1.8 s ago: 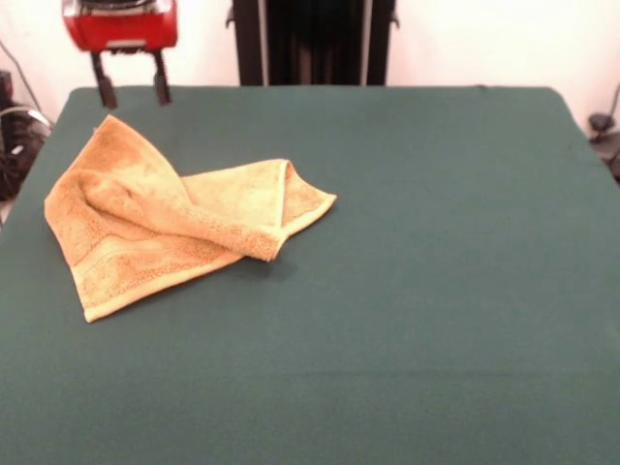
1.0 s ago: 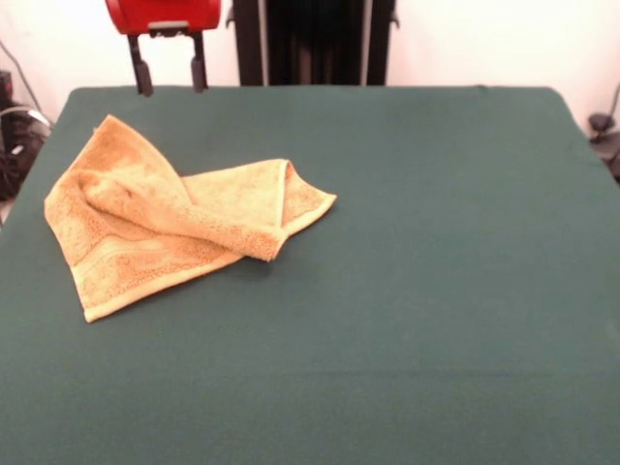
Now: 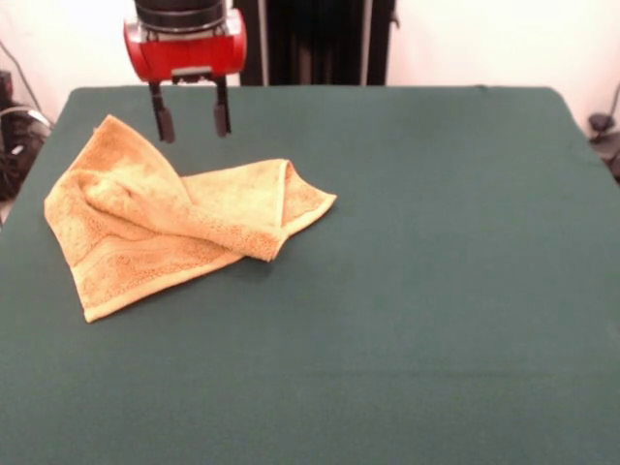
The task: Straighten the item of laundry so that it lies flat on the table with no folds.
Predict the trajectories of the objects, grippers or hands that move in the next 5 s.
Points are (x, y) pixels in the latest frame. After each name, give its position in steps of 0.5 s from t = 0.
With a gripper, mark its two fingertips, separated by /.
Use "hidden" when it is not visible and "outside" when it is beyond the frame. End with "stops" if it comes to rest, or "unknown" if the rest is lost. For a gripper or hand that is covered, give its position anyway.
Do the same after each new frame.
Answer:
gripper: (225, 136)/(185, 140) (230, 160)/(188, 165) (216, 171)/(172, 176) (211, 187)/(166, 191) (215, 192)/(170, 196) (206, 194)/(160, 197) (184, 199)/(138, 201) (183, 212)/(138, 214) (188, 221)/(147, 223) (190, 226)/(151, 227) (194, 245)/(157, 247)

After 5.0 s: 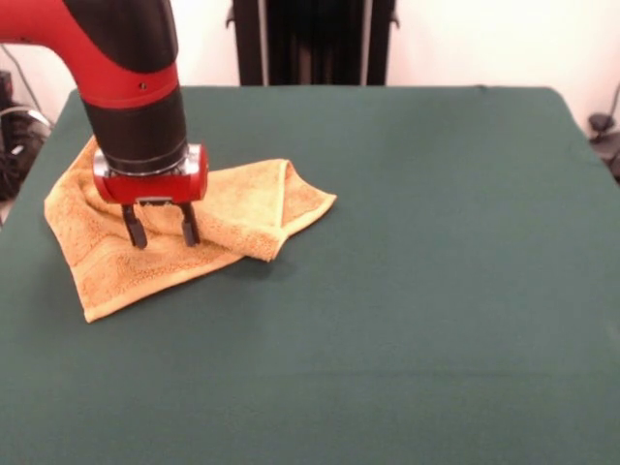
gripper: (194, 245)/(157, 247) (195, 252)/(159, 253) (195, 252)/(159, 252) (194, 253)/(158, 253) (194, 257)/(157, 257) (193, 258)/(156, 257) (193, 258)/(156, 257) (193, 258)/(156, 257) (193, 256)/(155, 256) (193, 236)/(156, 235) (205, 218)/(169, 217)

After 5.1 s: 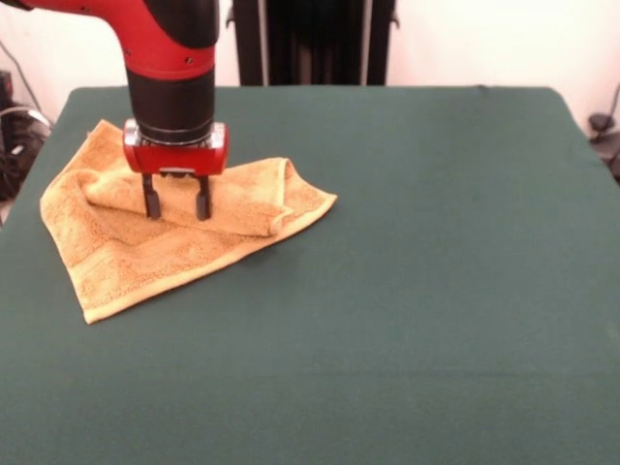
orange towel: (164, 214) (164, 214) (164, 214) (164, 214) (162, 213) (162, 213) (162, 213) (161, 212) (160, 208) (159, 203) (159, 202)
gripper: (205, 219)/(169, 218) (202, 222)/(167, 220) (203, 220)/(168, 218) (202, 220)/(166, 218) (200, 220)/(165, 218) (199, 221)/(165, 218) (199, 221)/(165, 217) (200, 217)/(165, 213) (202, 191)/(168, 187) (203, 154)/(170, 150) (203, 148)/(169, 144)

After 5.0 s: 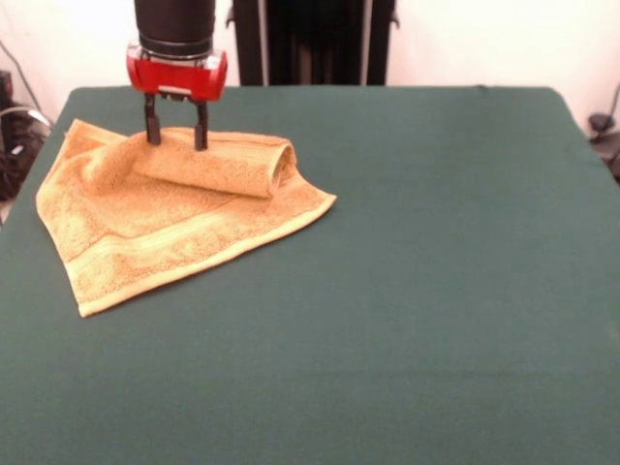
orange towel: (159, 201) (159, 201) (159, 201) (161, 200) (162, 200) (160, 200) (148, 195) (139, 191) stops
gripper: (203, 148)/(169, 144) (203, 148)/(169, 144) (208, 151)/(175, 147) (223, 178)/(191, 174) (223, 177)/(192, 174) (221, 175)/(189, 172) (195, 167)/(164, 164) (186, 162)/(157, 159) (186, 162)/(157, 159) (182, 162)/(153, 160) (181, 161)/(152, 161)

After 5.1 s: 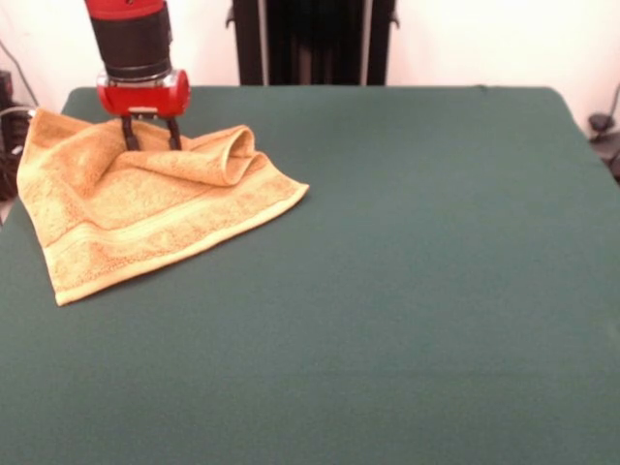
gripper: (181, 161)/(152, 161) (181, 160)/(151, 160) (180, 147)/(150, 147) (185, 120)/(155, 119) (199, 110)/(169, 110) (203, 108)/(173, 107) (199, 107)/(170, 107) (199, 98)/(169, 99) (193, 89)/(162, 89) (194, 78)/(160, 79) (196, 57)/(160, 57)

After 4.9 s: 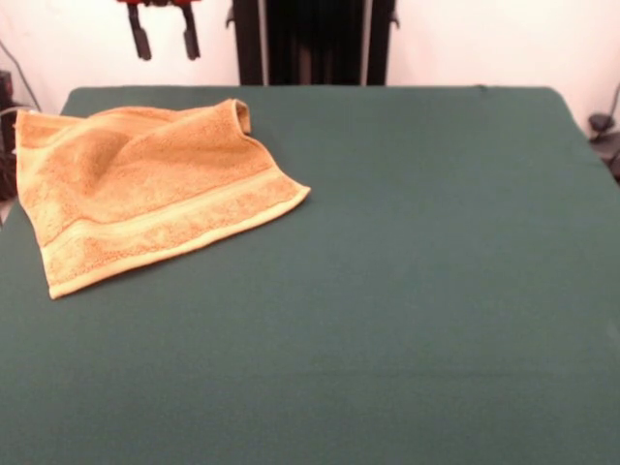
gripper: (196, 58)/(161, 58) (195, 76)/(159, 76) (191, 121)/(154, 122) (202, 144)/(166, 146) (231, 153)/(196, 157) (249, 174)/(215, 178) (256, 193)/(224, 198) stops

